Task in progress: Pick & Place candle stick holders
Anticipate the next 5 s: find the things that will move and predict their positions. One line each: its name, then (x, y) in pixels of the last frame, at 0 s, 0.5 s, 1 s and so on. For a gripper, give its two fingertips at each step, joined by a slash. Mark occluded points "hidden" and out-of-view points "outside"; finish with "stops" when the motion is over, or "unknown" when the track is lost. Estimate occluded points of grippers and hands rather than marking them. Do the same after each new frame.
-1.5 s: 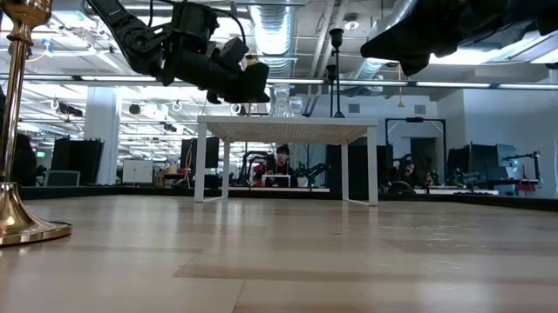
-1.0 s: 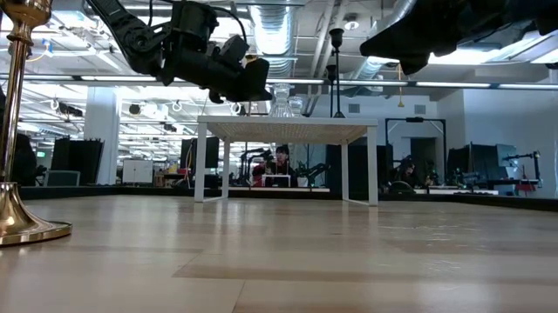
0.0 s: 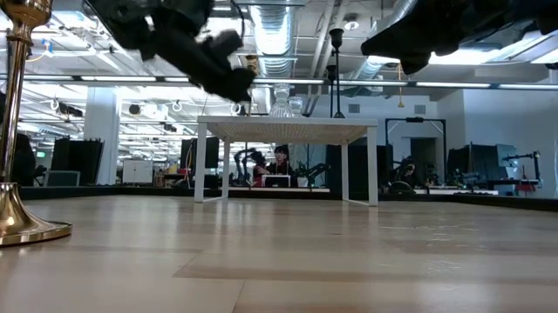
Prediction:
clear glass candle holder: (282, 103) (282, 103) (282, 103) (288, 102) (296, 101) stops
robot's left gripper: (250, 103)/(250, 103) (206, 71)/(206, 71) (247, 93)/(247, 93) (278, 108)/(278, 108) (283, 108)/(283, 108) (244, 74)/(244, 74) (149, 82)/(149, 82) (80, 100)/(80, 100) (53, 139)/(52, 139) (65, 143)/(64, 143) (77, 150)/(74, 150)
robot's right gripper: (364, 49)/(364, 49) (364, 49)/(364, 49) (364, 44)/(364, 44) (364, 44)/(364, 44) (365, 45)/(365, 45) (366, 46)/(366, 46) (364, 41)/(364, 41) (361, 31)/(361, 31) (354, 39)/(354, 39) stops

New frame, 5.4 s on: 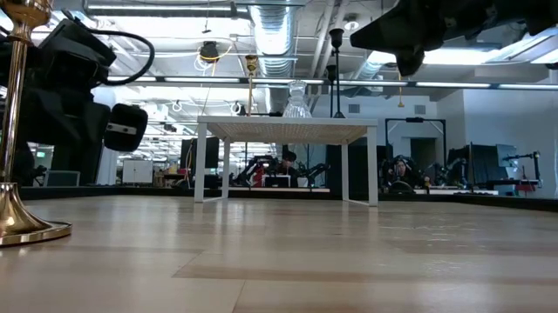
brass candlestick holder: (19, 127) (19, 127) (19, 127) (19, 127) (19, 127) (19, 127) (24, 127) (46, 127) (106, 102) (187, 62) (236, 50)
robot's left gripper: (89, 141)/(79, 140) (89, 140)/(29, 135) (86, 145)/outside (84, 163)/outside (53, 93)/outside (46, 97)/outside (21, 94)/outside (26, 96)/(17, 94) (130, 71)/(124, 68) (199, 47)/(198, 46) (253, 44)/(253, 43)
robot's right gripper: (353, 41)/(353, 41) (350, 45)/(350, 45) (349, 47)/(349, 47) (350, 47)/(350, 47) (350, 48)/(350, 48) (355, 42)/(355, 42) (355, 42)/(355, 42) (356, 45)/(356, 45) (359, 57)/(359, 57) (361, 64)/(361, 64) (364, 72)/(364, 72)

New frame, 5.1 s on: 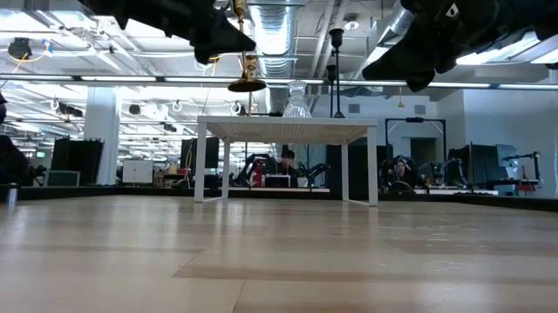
brass candlestick holder: (244, 49) (245, 61) (246, 72) (247, 84) stops
robot's left gripper: (253, 47)/(253, 46) (255, 80)/(256, 80) (256, 94)/(256, 94) (252, 96)/(253, 96) (250, 97)/(254, 95) (243, 90)/(252, 86) (203, 79)/(208, 73) (180, 85)/(179, 84) (185, 61)/(185, 60) (186, 60)/(186, 59) (178, 34)/(177, 33)
robot's right gripper: (365, 75)/(365, 75) (365, 74)/(365, 74) (365, 75)/(365, 75) (366, 78)/(366, 78) (366, 78)/(366, 78) (366, 78)/(366, 78) (367, 78)/(367, 78) (373, 49)/(373, 49) (408, 11)/(408, 11) (409, 13)/(409, 13) outside

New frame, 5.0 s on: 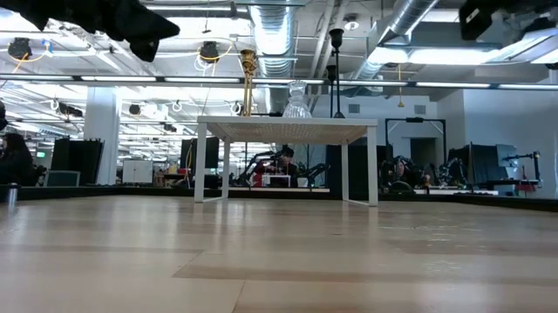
robot's left gripper: (178, 34)/(177, 33) (158, 23)/(157, 22) (136, 15)/(135, 13) (143, 41)/(142, 40) (147, 60)/(146, 59) (146, 63)/(145, 62) (139, 73)/(138, 72) (139, 78)/(138, 77) (155, 108)/(155, 108) stops
robot's right gripper: outside outside outside outside (457, 42)/(457, 42) (453, 66)/(453, 66) (453, 77)/(453, 77) (452, 82)/(452, 82) stops

